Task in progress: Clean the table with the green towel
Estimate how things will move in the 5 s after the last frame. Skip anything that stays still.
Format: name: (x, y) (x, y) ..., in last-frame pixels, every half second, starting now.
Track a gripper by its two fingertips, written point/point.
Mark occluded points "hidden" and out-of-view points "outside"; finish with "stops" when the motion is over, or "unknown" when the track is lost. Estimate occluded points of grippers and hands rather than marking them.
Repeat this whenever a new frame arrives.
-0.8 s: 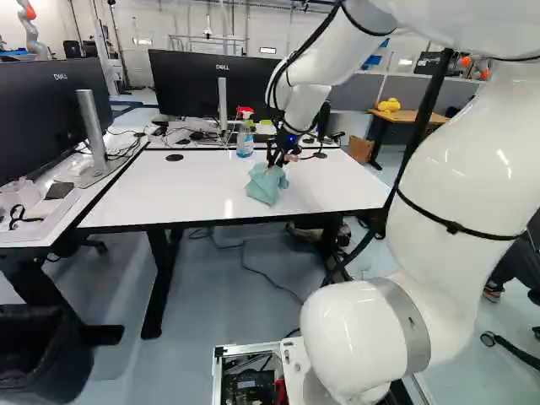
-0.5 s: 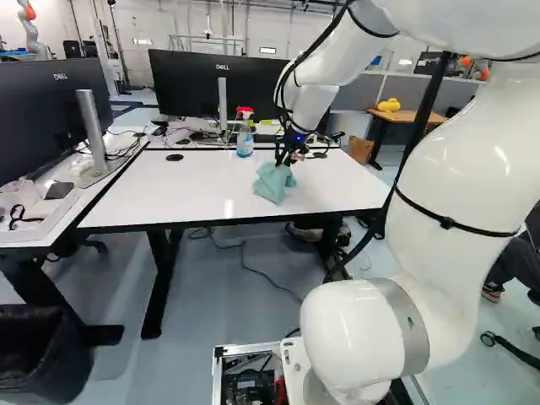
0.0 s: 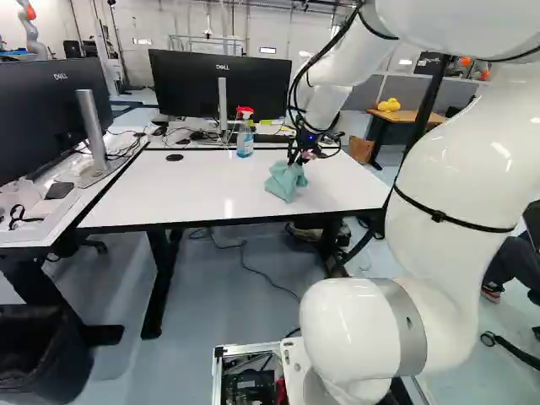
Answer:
green towel: (285, 181) (296, 181) (299, 184) stops
robot's right gripper: (290, 169)/(293, 170) (301, 169)/(304, 170) (292, 164)/(314, 172) (284, 156)/(316, 168) (272, 156)/(303, 167) (258, 157)/(291, 166) (245, 157)/(278, 166) (231, 157)/(265, 165) (233, 158)/(266, 165) (238, 160)/(271, 167) (246, 164)/(279, 169)

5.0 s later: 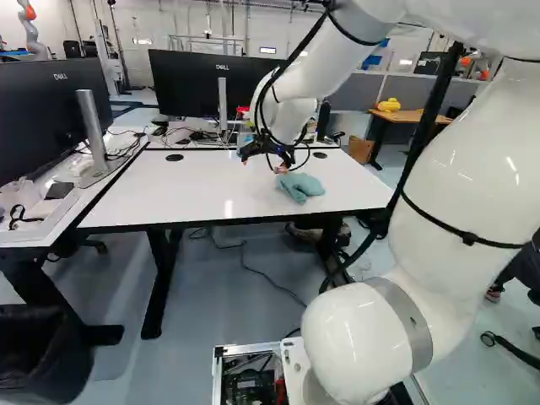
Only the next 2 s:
robot's right gripper: (246, 164)/(279, 169) (257, 169)/(290, 172) (267, 174)/(300, 176) (272, 179)/(307, 180) (275, 183)/(311, 183)

